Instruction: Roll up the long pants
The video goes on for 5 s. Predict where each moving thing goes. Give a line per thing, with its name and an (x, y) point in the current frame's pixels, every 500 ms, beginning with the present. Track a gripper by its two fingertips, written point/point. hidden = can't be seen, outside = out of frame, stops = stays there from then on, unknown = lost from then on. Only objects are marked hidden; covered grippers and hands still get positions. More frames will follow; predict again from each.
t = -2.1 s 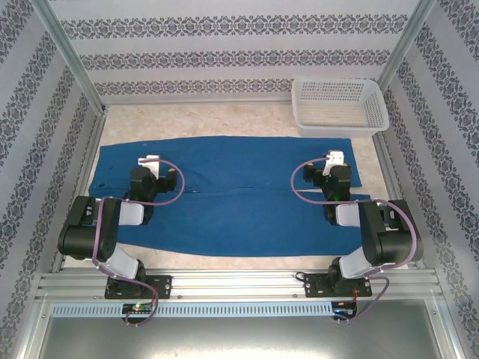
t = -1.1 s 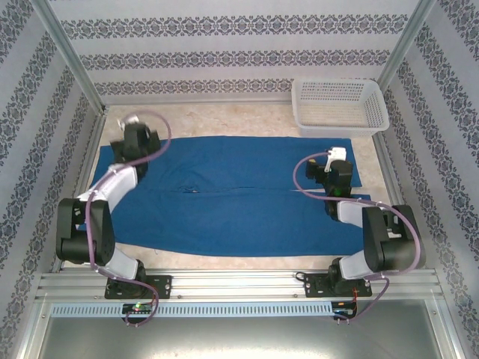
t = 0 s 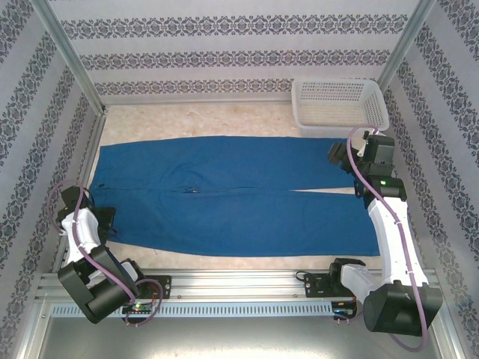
robot's left gripper: (106, 248)/(111, 221) (89, 241)/(96, 214) (89, 243)/(97, 218) (92, 231)/(93, 228) (90, 224)/(90, 224) (93, 221)/(93, 221) (96, 218)/(96, 218) (99, 217)/(99, 217) (101, 214)/(101, 214) stops
robot's right gripper: (337, 150)/(362, 161) (336, 155)/(360, 167) (336, 155)/(359, 167) (338, 159)/(362, 171) (347, 171)/(371, 187) (357, 204)/(374, 226) (351, 214)/(360, 237) (352, 218)/(360, 241) (348, 219)/(357, 241) (341, 230)/(352, 249) (347, 234)/(347, 235)

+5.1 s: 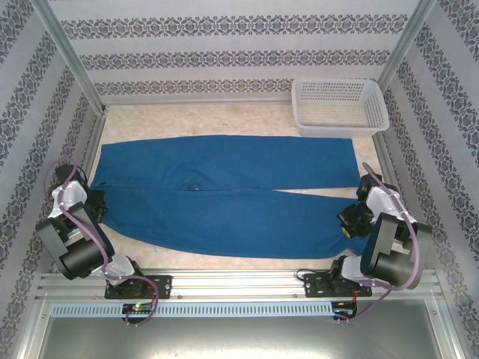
blue long pants: (229, 195) (227, 184) (225, 172) (225, 168) (225, 164) stops
robot's left gripper: (102, 213)/(102, 212) (95, 199)/(95, 199) (87, 175)/(87, 175) (96, 159)/(96, 159) (102, 142)/(102, 142) (100, 136)/(100, 135) (103, 152)/(111, 127) (130, 175)/(130, 175) (134, 169)/(135, 169) (132, 152)/(132, 152) (129, 158)/(139, 143)
robot's right gripper: (347, 233)/(348, 234) (351, 193)/(352, 194) (346, 174)/(346, 175) (342, 163)/(343, 163) (341, 157)/(342, 157) (338, 153)/(338, 153) (321, 136)/(344, 144) (310, 183)/(310, 183) (300, 161)/(300, 161) (314, 144)/(315, 144) (312, 164)/(336, 159)

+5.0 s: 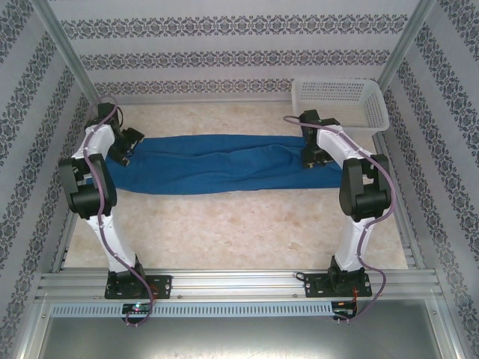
robot's left gripper: (129, 160)/(140, 143) (128, 162)/(142, 142) (121, 159)/(134, 140) (113, 164)/(123, 149) (111, 165)/(122, 149) (120, 156)/(120, 156) (120, 155)/(120, 155) (120, 155)/(120, 155) (119, 153)/(119, 153) (117, 145)/(117, 145) (113, 148)/(118, 139)
robot's right gripper: (313, 165)/(337, 161) (323, 158)/(344, 151) (321, 168)/(341, 161) (319, 167)/(340, 161) (321, 162)/(342, 157) (321, 165)/(342, 160) (318, 168)/(340, 163) (315, 166)/(332, 161) (333, 150)/(334, 150) (342, 129)/(343, 129) (339, 128)/(343, 127)

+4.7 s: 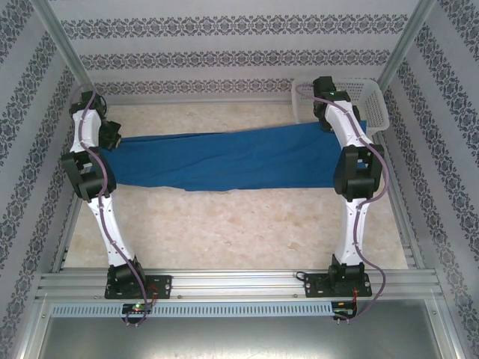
blue long pants: (229, 159) (228, 160) (228, 161) (227, 162) (227, 162) (227, 162) (227, 163) (228, 168) (229, 172) stops
robot's left gripper: (116, 145)/(116, 145) (119, 148)/(119, 148) (133, 161)/(133, 161) (132, 161)/(132, 161) (130, 162)/(130, 162) (126, 163)/(126, 163) (123, 168)/(123, 168) (121, 161)/(121, 160) (115, 167)/(124, 151) (120, 174)/(131, 151) (121, 173)/(132, 151)
robot's right gripper: (337, 126)/(355, 120) (327, 138)/(328, 138) (325, 154)/(325, 154) (321, 172)/(322, 172) (321, 159)/(322, 159) (328, 174)/(329, 174) (325, 176)/(326, 177) (330, 195)/(330, 195) (351, 163)/(375, 170) (347, 165)/(365, 174) (332, 170)/(351, 175)

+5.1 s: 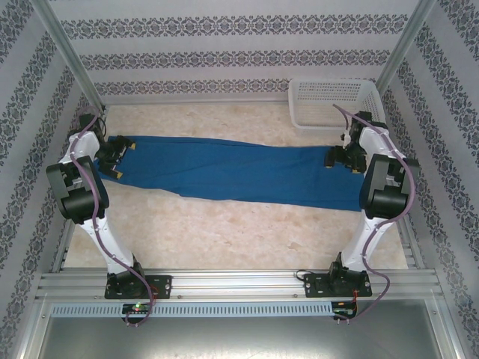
robot's right gripper: (330, 167)/(351, 171) (332, 176)/(353, 178) (333, 176)/(348, 177) (338, 178)/(342, 179) (340, 179)/(341, 179) (332, 174)/(351, 177) (327, 182)/(347, 187) (325, 182)/(343, 187) (324, 187)/(343, 192) (329, 184)/(347, 190) (360, 173)/(377, 183)

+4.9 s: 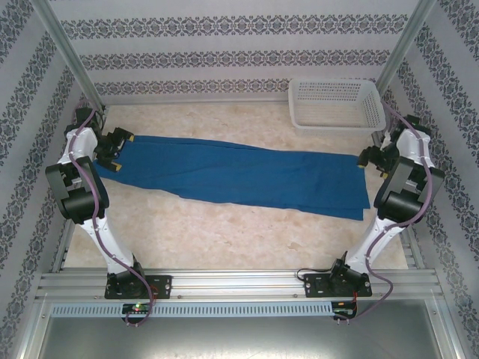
blue long pants: (230, 175) (229, 174) (229, 174) (228, 173) (237, 170) (246, 168) (244, 165) (229, 165) (218, 165) (212, 165) (205, 165)
robot's left gripper: (120, 164)/(131, 142) (120, 164)/(131, 141) (120, 164)/(131, 141) (121, 162)/(131, 140) (121, 164)/(130, 145) (119, 163)/(129, 141) (117, 161)/(128, 139) (113, 157)/(125, 133) (111, 156)/(123, 133) (111, 156)/(123, 133) (115, 154)/(122, 138)
robot's right gripper: (361, 167)/(380, 175) (351, 183)/(365, 194) (348, 184)/(359, 190) (344, 178)/(345, 179) (396, 150)/(398, 151) (379, 142)/(381, 143) (282, 120)/(283, 121) (214, 127)/(215, 128) (184, 127)/(185, 128) (170, 140)/(172, 143) (170, 137)/(174, 142)

